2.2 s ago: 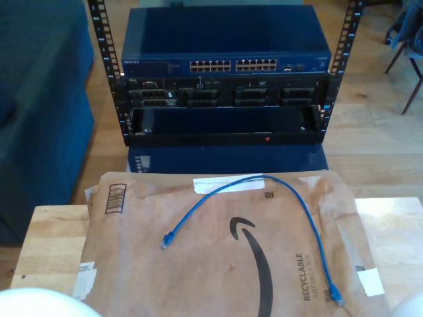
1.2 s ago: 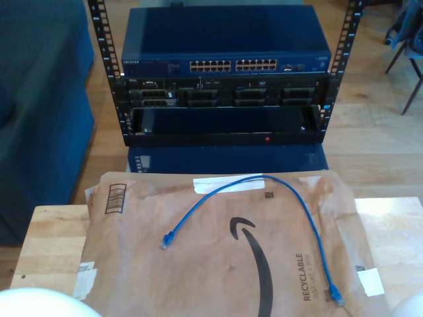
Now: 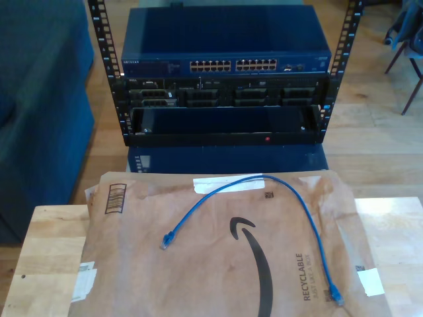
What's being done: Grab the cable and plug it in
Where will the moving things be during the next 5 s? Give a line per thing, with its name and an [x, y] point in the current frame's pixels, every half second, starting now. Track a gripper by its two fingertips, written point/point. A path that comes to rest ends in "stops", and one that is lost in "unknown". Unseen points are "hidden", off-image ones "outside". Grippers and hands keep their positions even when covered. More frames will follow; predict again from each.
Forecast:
blue ethernet cable: [266, 221] [266, 221] [266, 221] [266, 221] [266, 221] [266, 221] [266, 221] [266, 221] [266, 221] [266, 221] [280, 218]
robot's left gripper: outside outside outside outside/[24, 279] outside/[32, 283] [38, 316]/[45, 280] [39, 316]/[45, 281] stops
robot's right gripper: outside outside [392, 167]/[417, 206] [246, 166]/[274, 193] [207, 156]/[239, 182] [178, 162]/[214, 184] [165, 184]/[203, 197] [158, 197]/[189, 215] [164, 218]/[193, 234] [171, 228]/[193, 241] [176, 233]/[180, 236]

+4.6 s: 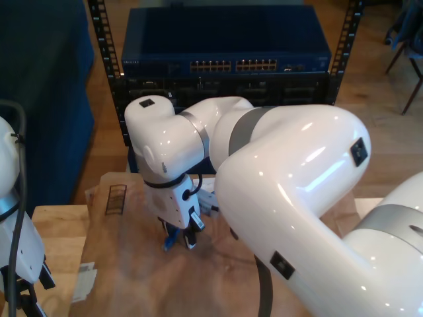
blue ethernet cable: [266, 221] [284, 218] [312, 215] [367, 215] [378, 202] [394, 204] [405, 205] [411, 206] [397, 188] [383, 182] [375, 176]
robot's left gripper: outside/[46, 284] outside/[45, 282] [77, 301]/[84, 266] [152, 250]/[154, 214] [177, 237]/[177, 202] [198, 160]/[197, 122] [189, 98]/[186, 58] [171, 46]/[168, 2] [176, 34]/outside [210, 44]/[210, 1] [214, 42]/outside
robot's right gripper: [174, 231]/[192, 242] [173, 226]/[177, 229] [248, 160]/[250, 164] [319, 139]/[321, 144] [318, 111]/[319, 117] [325, 109]/[325, 115] [385, 128]/[386, 133] [386, 118]/[386, 124] [374, 93]/[374, 98] [358, 78]/[358, 83] [345, 72]/[345, 77]

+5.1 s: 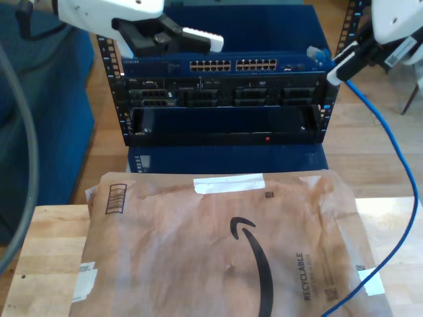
blue ethernet cable: [373, 175] [358, 172] [348, 172] [343, 168] [335, 167] [323, 167] [321, 169] [322, 172] [325, 175] [323, 178] [312, 173]
robot's left gripper: [214, 39]/outside [233, 39]/outside [237, 38]/outside [238, 36]/outside [255, 38]/outside [264, 48]/[268, 5] [263, 53]/[266, 19] [266, 47]/[268, 28] [266, 43]/[266, 37] [263, 46]/[264, 41] [242, 53]/[243, 50]
robot's right gripper: [338, 70]/[337, 75] [317, 64]/[317, 69] [307, 59]/[307, 64] [305, 51]/[305, 56] [301, 46]/[301, 51] [295, 40]/[295, 45] [293, 45]/[293, 50] [290, 52]/[291, 57] [291, 56]/[291, 59] [301, 19]/[303, 66] outside/[299, 33]

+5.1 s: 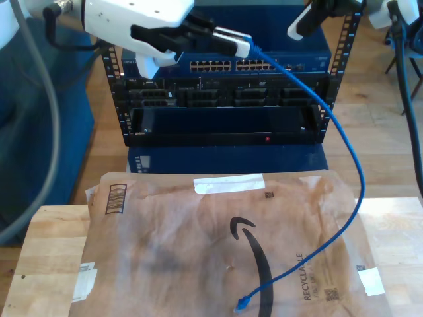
blue ethernet cable: [309, 170] [292, 152] [288, 135] [288, 147] [291, 151] [296, 148] [305, 144] [317, 139] [365, 159] [408, 201] [412, 243]
robot's left gripper: [241, 48]/[242, 45] [207, 29]/[208, 29] outside [185, 3]/[189, 3] [188, 3]/[193, 4] [192, 9]/[198, 10] [196, 16]/[201, 17] [174, 0]/[201, 6] outside [69, 120]/[72, 104] outside
robot's right gripper: outside/[299, 27] outside outside/[250, 38] outside/[245, 29] outside/[240, 35] outside/[222, 42] outside/[218, 20] [214, 1]/[214, 12] outside/[267, 4] [363, 105]/[363, 111] [365, 188]/[365, 193]

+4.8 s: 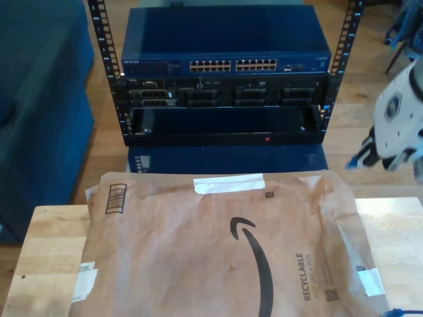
blue ethernet cable: [413, 234] [411, 256] [413, 264] [413, 264] [408, 235] [401, 208] [393, 195] [389, 178] [390, 164] [388, 155] [383, 146]
robot's right gripper: [368, 159]/[368, 164] [362, 198]/[362, 203] [361, 219]/[361, 224] [360, 220]/[360, 225] [355, 176]/[354, 182] [325, 132]/[324, 138] [309, 129]/[309, 134] [297, 113]/[296, 119] [293, 100]/[292, 105] [300, 99]/[298, 103] [301, 74]/[299, 78]

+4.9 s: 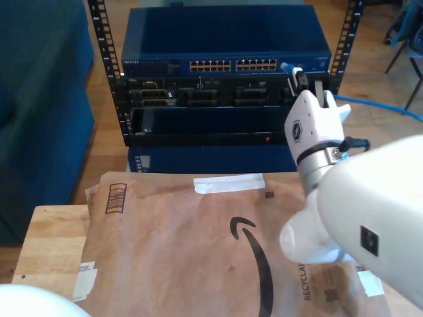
blue ethernet cable: [385, 145] [377, 151] [370, 156] [362, 162] [352, 162] [350, 162] [349, 162] [347, 162] [346, 162] stops
robot's right gripper: [296, 76]/[295, 80] [294, 69]/[293, 72] [287, 75]/[287, 78] [283, 74]/[282, 77] [277, 71]/[276, 74] [275, 73]/[275, 77] [277, 74]/[276, 77] [277, 75]/[276, 78] [276, 71]/[275, 74] [273, 70]/[273, 73] [271, 68]/[271, 71]

